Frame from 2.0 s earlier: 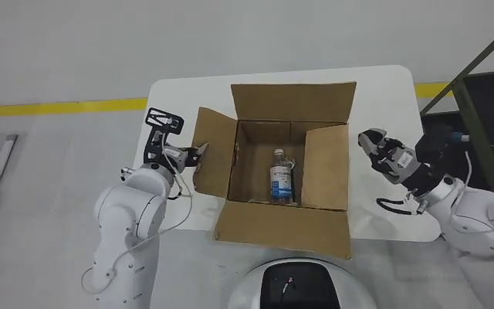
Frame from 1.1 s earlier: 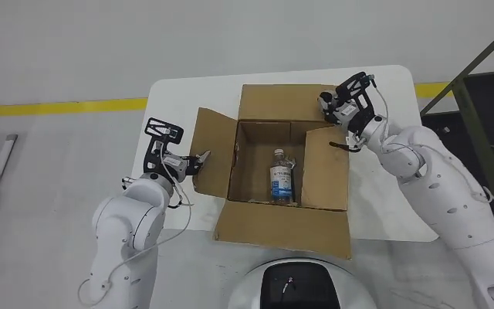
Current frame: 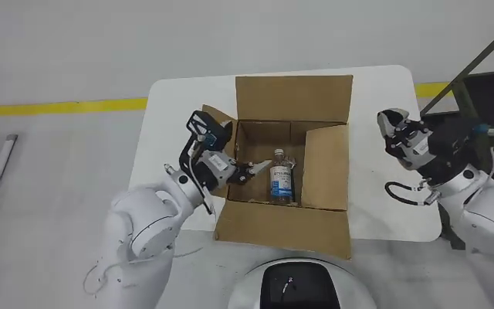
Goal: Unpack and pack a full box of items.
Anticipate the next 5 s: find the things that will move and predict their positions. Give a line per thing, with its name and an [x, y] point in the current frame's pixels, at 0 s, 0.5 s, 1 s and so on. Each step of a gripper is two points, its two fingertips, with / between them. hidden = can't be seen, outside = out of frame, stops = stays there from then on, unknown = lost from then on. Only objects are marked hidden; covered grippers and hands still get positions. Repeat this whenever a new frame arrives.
robot's left gripper: [229, 124]/[274, 166] [273, 142]/[309, 184] [288, 148]/[322, 185] [303, 159]/[333, 177] [296, 161]/[323, 170] [305, 163]/[329, 172] [311, 157]/[335, 168] [337, 150]/[360, 177] [375, 167]/[404, 204] [385, 181]/[417, 222] [383, 182]/[415, 221]
robot's right gripper: [378, 112]/[379, 112] [407, 143]/[408, 143] [379, 165]/[379, 165] [361, 172]/[362, 172] [356, 175]/[356, 175] [352, 175]/[353, 175] [353, 173]/[353, 173] [381, 156]/[399, 150] [429, 139]/[447, 135] [414, 134]/[428, 131] [396, 142]/[406, 140]

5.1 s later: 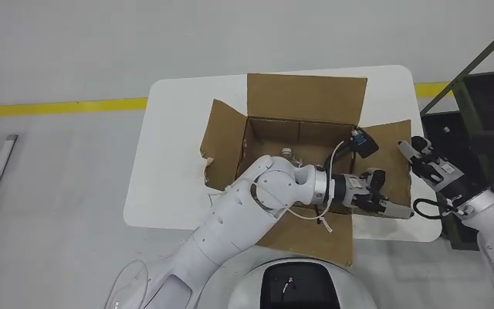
robot's left gripper: [382, 180]/[414, 218] [340, 159]/[369, 188] [335, 158]/[364, 186] [335, 158]/[364, 186] [335, 158]/[364, 186] [298, 155]/[337, 174] [287, 159]/[328, 178] [268, 160]/[311, 175] [262, 163]/[304, 178] [258, 166]/[299, 180] [264, 169]/[290, 178]
robot's right gripper: [398, 143]/[404, 142] [404, 145]/[405, 145] [396, 147]/[397, 147] [393, 144]/[393, 144] [386, 142]/[398, 138] [405, 153]/[439, 133] [417, 163]/[454, 139] [421, 169]/[456, 146] [422, 170]/[456, 149] [420, 169]/[453, 149] [414, 169]/[446, 149]

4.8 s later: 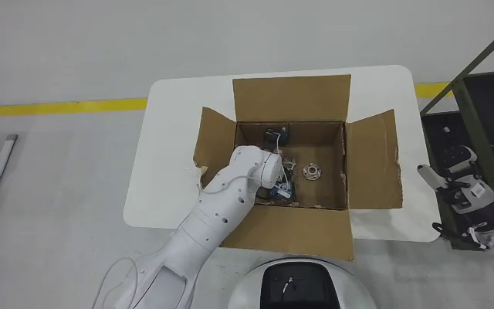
cardboard box: [290, 165] [290, 165] [291, 165] [297, 163] [308, 159] stops
plastic bottle with blue label: [282, 178] [279, 175] [280, 163] [281, 148] [267, 121] [237, 108] [217, 135] [197, 162] [190, 171] [187, 169] [182, 170]
green-handled adjustable wrench: [293, 181] [293, 181] [293, 181] [298, 180] [307, 178] stops
round metal flange: [312, 171] [312, 171] [312, 171] [318, 170] [327, 166] stops
robot's left gripper: [258, 168]/[296, 180] [266, 167]/[291, 175] [266, 154]/[294, 161] [264, 142]/[294, 149] [259, 115]/[290, 120] [193, 92]/[223, 89] [136, 139]/[163, 127] [160, 172]/[188, 167] [177, 170]/[200, 169] [177, 170]/[200, 169] [167, 168]/[191, 170]
robot's right gripper: [418, 169]/[451, 149] [392, 174]/[420, 156] [380, 168]/[390, 162] [396, 154]/[397, 154] [411, 144]/[416, 142] [425, 153]/[447, 138] [425, 160]/[449, 142] [422, 162]/[446, 145] [426, 161]/[447, 144] [425, 159]/[443, 143] [420, 153]/[437, 139]

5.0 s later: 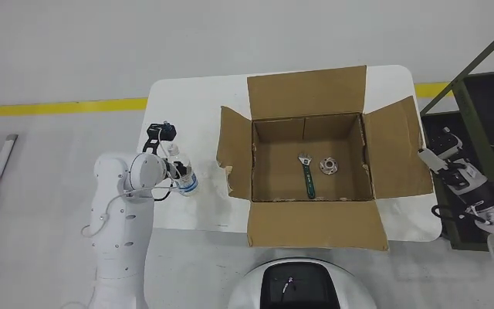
robot's left gripper: [167, 168]/[191, 170] [173, 165]/[196, 167] [171, 167]/[201, 170] [164, 162]/[206, 166] stops
robot's right gripper: [420, 153]/[437, 139] [414, 145]/[431, 132] [419, 137]/[437, 125] [426, 124]/[444, 102] [334, 136]/[347, 122] [338, 128]/[338, 128] [335, 125]/[335, 125] [329, 132]/[329, 132] [319, 143]/[319, 143] [308, 147]/[309, 147] [308, 150]/[309, 150]

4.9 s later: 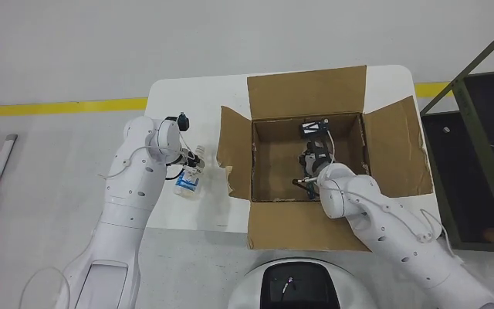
robot's right gripper: [307, 149]/[307, 149] [297, 161]/[319, 160] [288, 163]/[329, 160] [282, 163]/[328, 157] [278, 164]/[322, 158] [277, 166]/[320, 160] [281, 168]/[319, 163] [290, 168]/[312, 165] [292, 168]/[315, 165] [297, 174]/[317, 171] [296, 172]/[318, 169]

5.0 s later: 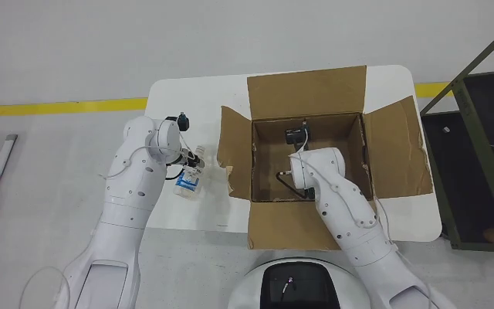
green-handled adjustable wrench: [308, 177] [307, 177] [307, 177] [306, 177] [307, 174] [304, 159] [307, 150] [336, 131] [402, 94] [431, 86] [472, 119]
robot's right gripper: [296, 172]/[318, 169] [300, 175]/[320, 173] [302, 176]/[318, 175] [303, 177]/[316, 176] [306, 175]/[307, 175] [299, 160]/[300, 160] [305, 152]/[307, 152] [325, 127]/[326, 127] [396, 98]/[398, 98] [402, 99]/[404, 99] [485, 100]/[487, 100]

